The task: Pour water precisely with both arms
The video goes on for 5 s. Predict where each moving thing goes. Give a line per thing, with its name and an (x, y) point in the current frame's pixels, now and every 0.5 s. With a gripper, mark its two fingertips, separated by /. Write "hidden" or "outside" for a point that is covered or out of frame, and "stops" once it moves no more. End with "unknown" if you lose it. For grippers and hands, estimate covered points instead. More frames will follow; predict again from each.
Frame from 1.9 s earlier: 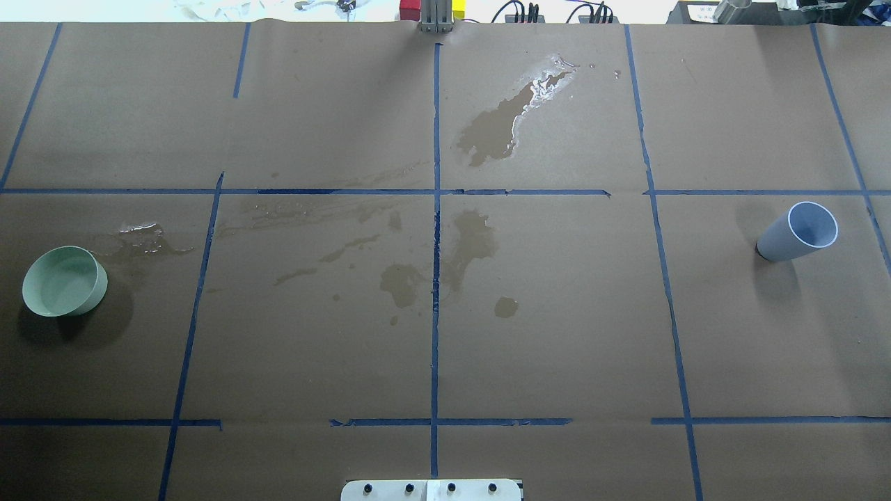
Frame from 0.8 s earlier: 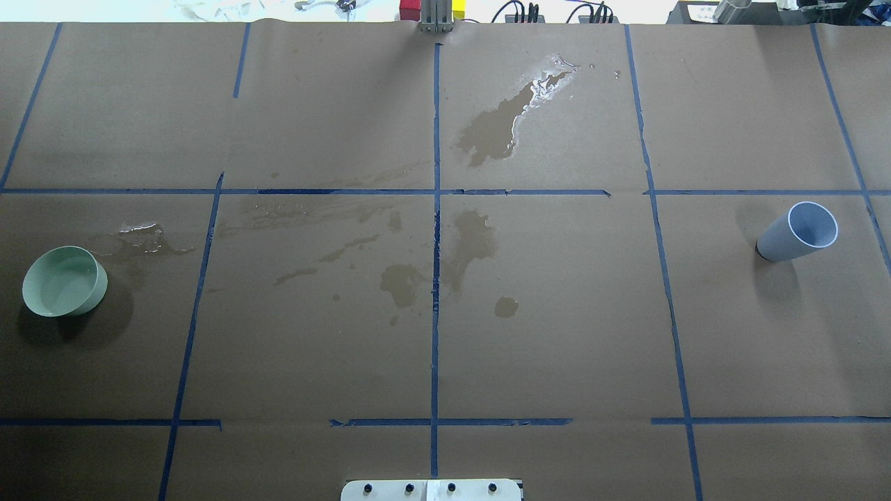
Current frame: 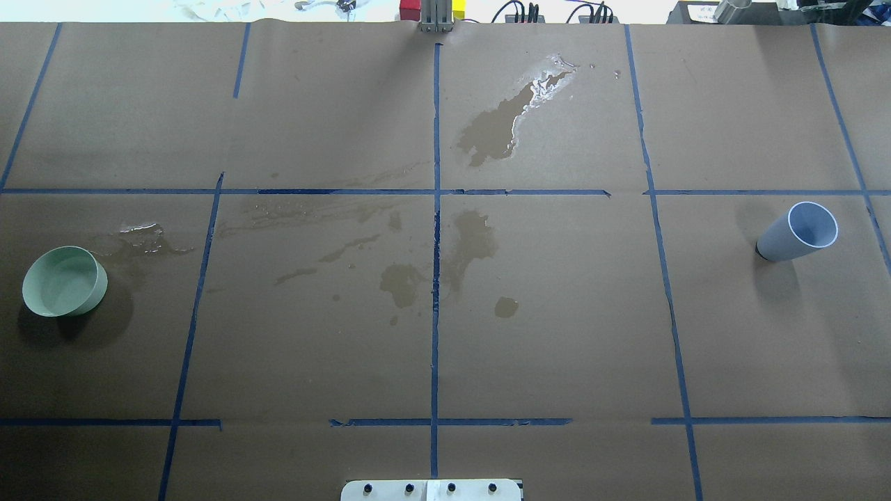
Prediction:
pale green bowl: (64, 281) (64, 281) (64, 281) (64, 281) (72, 280) (129, 254) (228, 251) (323, 253) (392, 260) (419, 265) (424, 265)
robot's left gripper: outside outside outside/(37, 278) (4, 287)/(46, 286) (40, 282)/(41, 282) (99, 260)/(101, 260) (201, 251)/(202, 250) (298, 260)/(299, 260) (362, 268)/(363, 268) (393, 269)/(395, 269) (396, 269)/(398, 268)

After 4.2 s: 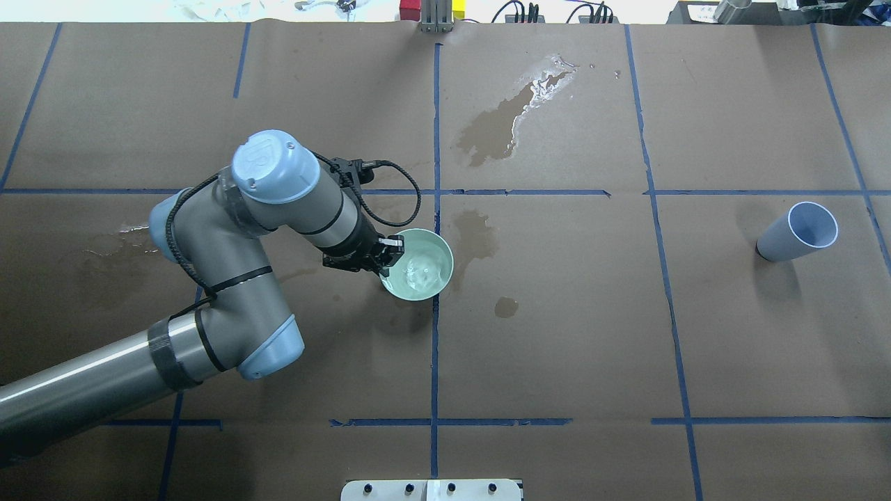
robot's left gripper: (382, 270)/(384, 269) (396, 268)/(397, 268) (396, 269)/(399, 269) (391, 271)/(406, 269) (341, 251)/(392, 242) (264, 231)/(316, 219) (187, 219)/(240, 205) (96, 221)/(152, 216) (65, 218)/(123, 215) (57, 213)/(115, 209) (55, 211)/(114, 206)
robot's right gripper: outside outside outside outside outside (882, 270)/outside (815, 282)/(863, 271) (781, 289)/(833, 283) (770, 300)/(824, 295) (793, 286)/(847, 283) (798, 281)/(849, 279)

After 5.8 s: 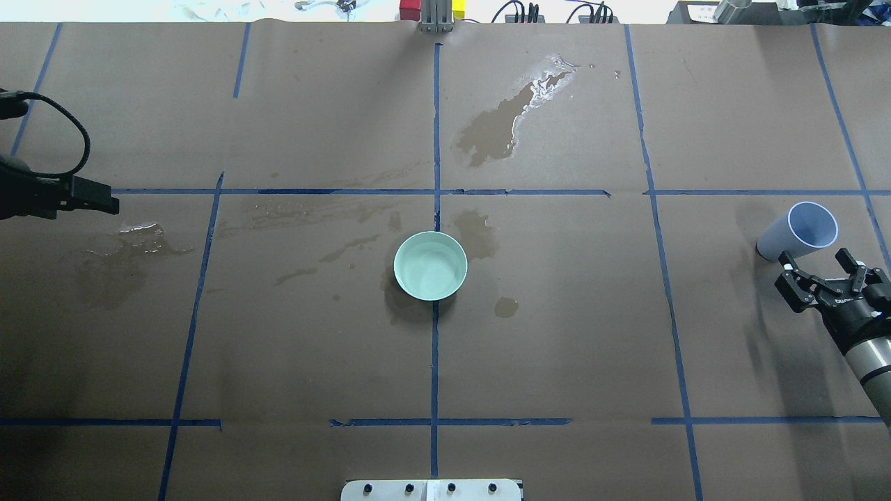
tall blue cup: (798, 231) (798, 231) (798, 231) (798, 231) (798, 230) (791, 222) (758, 197) (691, 191) (591, 198) (533, 214) (500, 224)
robot's right gripper: (783, 254)/(836, 253) (781, 245)/(834, 244) (774, 236)/(827, 234) (773, 233)/(826, 231) (767, 230)/(819, 228) (760, 221)/(804, 219) (723, 197)/(769, 190) (660, 196)/(706, 184) (557, 204)/(603, 187) (499, 227)/(543, 206) (481, 230)/(522, 204)

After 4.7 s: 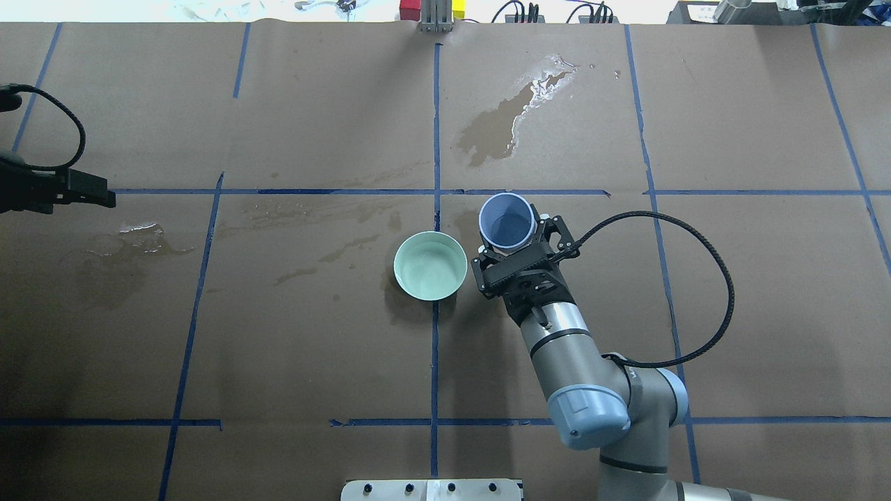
tall blue cup: (508, 223) (493, 224) (485, 226) (486, 227) (487, 228) (486, 227) (485, 225) (484, 224) (482, 222) (477, 220) (472, 217)
robot's right gripper: (486, 228)/(530, 206) (475, 229)/(511, 202) (471, 232)/(499, 202) (474, 236)/(495, 204) (474, 236)/(487, 203) (475, 236)/(480, 202) (479, 236)/(473, 202) (481, 235)/(469, 201) (481, 233)/(467, 199) (473, 231)/(475, 196) (461, 231)/(487, 198)

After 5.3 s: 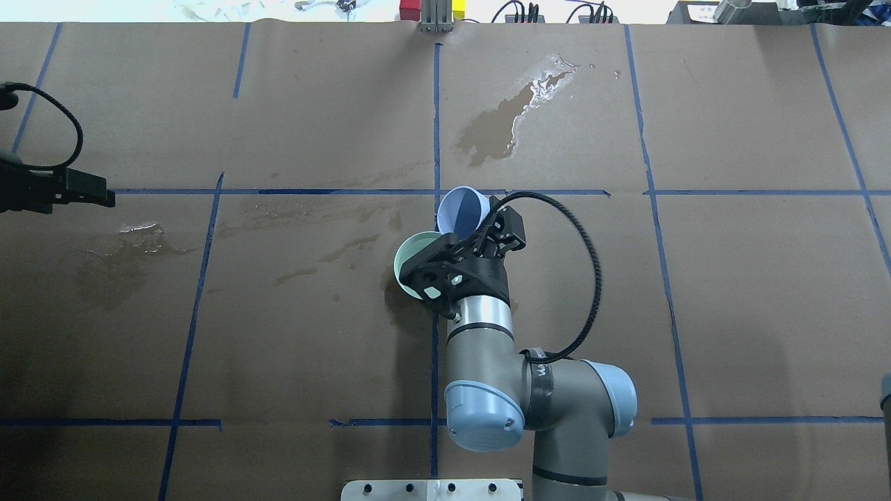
tall blue cup: (469, 216) (540, 212) (612, 209) (682, 219) (752, 229) (822, 240) (824, 246) (818, 251) (813, 256) (808, 259) (806, 262)
robot's right gripper: (456, 223)/(494, 197) (476, 214)/(525, 200) (579, 213)/(627, 205) (697, 217)/(746, 213) (772, 228)/(820, 228) (793, 237)/(840, 238) (793, 243)/(839, 244) (787, 249)/(832, 249) (782, 253)/(829, 252) (781, 253)/(835, 252) (789, 244)/(847, 240)

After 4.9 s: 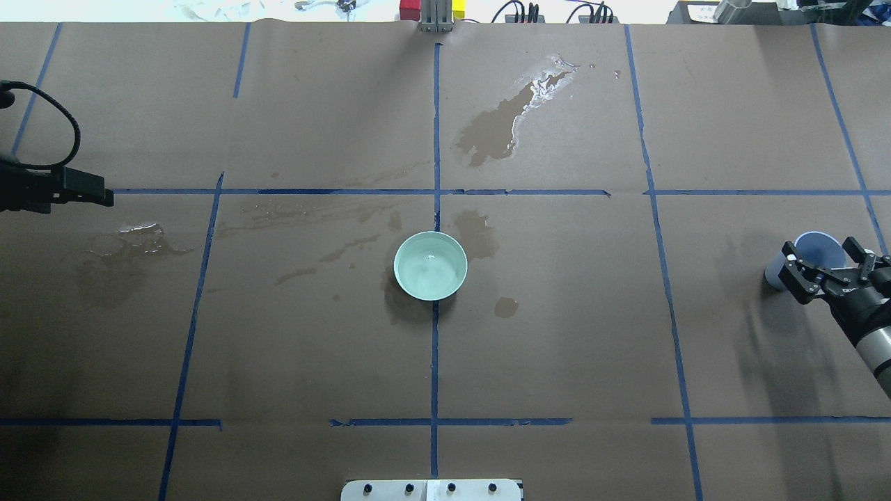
pale green bowl: (430, 266) (430, 266) (430, 266) (430, 266) (430, 266) (430, 266) (430, 266) (430, 266) (431, 265) (431, 263) (398, 254)
robot's left gripper: (49, 204)/(108, 198) (63, 203)/(122, 194) (160, 216)/(218, 203) (263, 254)/(318, 240) (325, 258)/(377, 243) (358, 274)/(396, 263) (375, 274)/(411, 263) (383, 277)/(411, 269) (395, 281)/(405, 279) (398, 274)/(400, 273) (365, 262)/(366, 261)
robot's right gripper: (787, 245)/(844, 242) (794, 238)/(854, 232) (807, 203)/(867, 196) (845, 146)/outside outside outside outside outside outside outside outside

